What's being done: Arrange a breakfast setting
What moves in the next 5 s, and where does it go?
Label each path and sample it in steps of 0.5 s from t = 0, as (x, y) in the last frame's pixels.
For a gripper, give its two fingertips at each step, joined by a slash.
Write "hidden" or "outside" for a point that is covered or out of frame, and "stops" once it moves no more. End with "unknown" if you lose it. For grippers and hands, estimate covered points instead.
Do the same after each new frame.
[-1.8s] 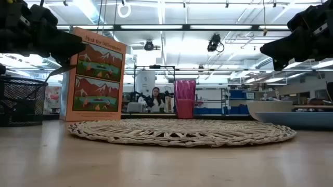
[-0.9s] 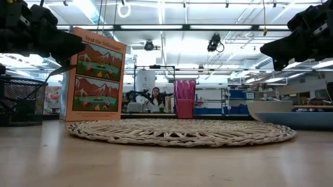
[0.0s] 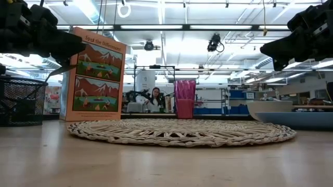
white ceramic bowl: (270, 111) (270, 111) (270, 111) (270, 111) (270, 111) (270, 111) (270, 111) (270, 111) (275, 84) (253, 34) (227, 22)
robot's left gripper: (88, 48)/(83, 41) (88, 48)/(83, 41) (88, 47)/(83, 41) (88, 47)/(83, 40) (88, 31)/(83, 20) (87, 31)/(82, 19) (87, 31)/(82, 19) (87, 31)/(82, 18) (81, 11)/outside outside outside
robot's right gripper: (261, 48)/(258, 50) (261, 48)/(258, 50) (256, 24)/(255, 28) (249, 46)/(251, 49) (247, 78)/(255, 79) (255, 104)/(262, 102) (257, 112)/(261, 111) (258, 111)/(258, 111) (263, 81)/(263, 81) (249, 24)/(249, 24) (234, 9)/(234, 10)

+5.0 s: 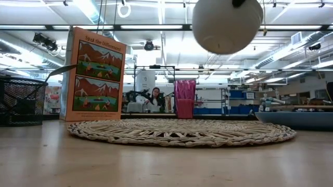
white ceramic bowl: (227, 22) (204, 67) (189, 98) (187, 104) stops
robot's right gripper: (234, 9)/(234, 10) (231, 61)/(231, 61) (201, 102)/(201, 102) (203, 103)/(202, 103) (202, 85)/(194, 85) (230, 2)/(228, 10) (307, 26)/(300, 33) (328, 115)/(325, 113) (307, 125)/(307, 124) (301, 127)/(301, 126) (299, 125)/(299, 124)

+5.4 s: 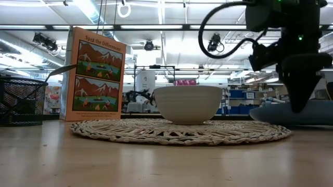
blue plate: (300, 113) (273, 65) (222, 20) (157, 7) (106, 40) (103, 91) (106, 112) (104, 118) stops
robot's left gripper: outside outside outside outside outside outside outside outside outside (112, 21)/(119, 18) (110, 42)/(119, 41)
robot's right gripper: (298, 114)/(298, 114) (278, 59)/(278, 59) outside outside (152, 7)/(151, 7) (159, 104)/(158, 103) (158, 110)/(149, 105) (137, 15)/(127, 15) outside outside outside

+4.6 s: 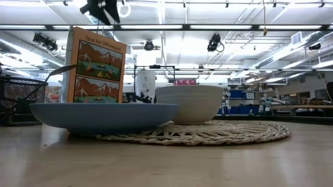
orange cereal box: (94, 76) (93, 76) (94, 76) (94, 76) (94, 76) (94, 75) (106, 51) (120, 20) (127, 12) (138, 4) (140, 2)
robot's left gripper: (111, 30)/(120, 26) (107, 44)/(116, 43) (111, 42)/(120, 39) (114, 38)/(123, 36) (99, 51)/(107, 51) (100, 53)/(100, 53) (106, 27)/(106, 27) outside outside outside outside
robot's right gripper: outside outside outside outside outside outside outside outside outside/(182, 15) outside/(179, 17) outside/(186, 15)

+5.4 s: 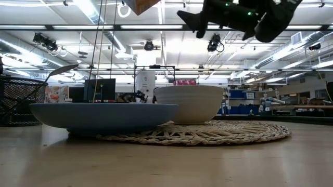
orange cereal box: (139, 1) hidden hidden hidden hidden hidden (202, 1) (225, 2) (252, 2) (253, 2) (255, 3)
robot's right gripper: outside/(177, 11) outside outside outside outside outside outside outside outside outside outside

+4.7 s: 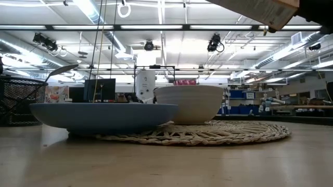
orange cereal box: (253, 3) (256, 3) (254, 8) (255, 19) (255, 29) (255, 35) (256, 38) (256, 41) (255, 42) (257, 43) (260, 39)
robot's left gripper: outside outside outside outside outside outside (171, 15)/(177, 2) (168, 20)/(174, 7) (165, 22)/(171, 10) (163, 19)/(169, 7) (161, 9)/outside
robot's right gripper: outside outside/(267, 1) outside/(270, 12) (281, 6)/(269, 27) (281, 16)/(269, 36) (278, 21)/(268, 40) (278, 19)/(269, 39) (279, 20)/(271, 40) (277, 19)/(269, 38) (277, 20)/(269, 38) (284, 15)/(275, 34)

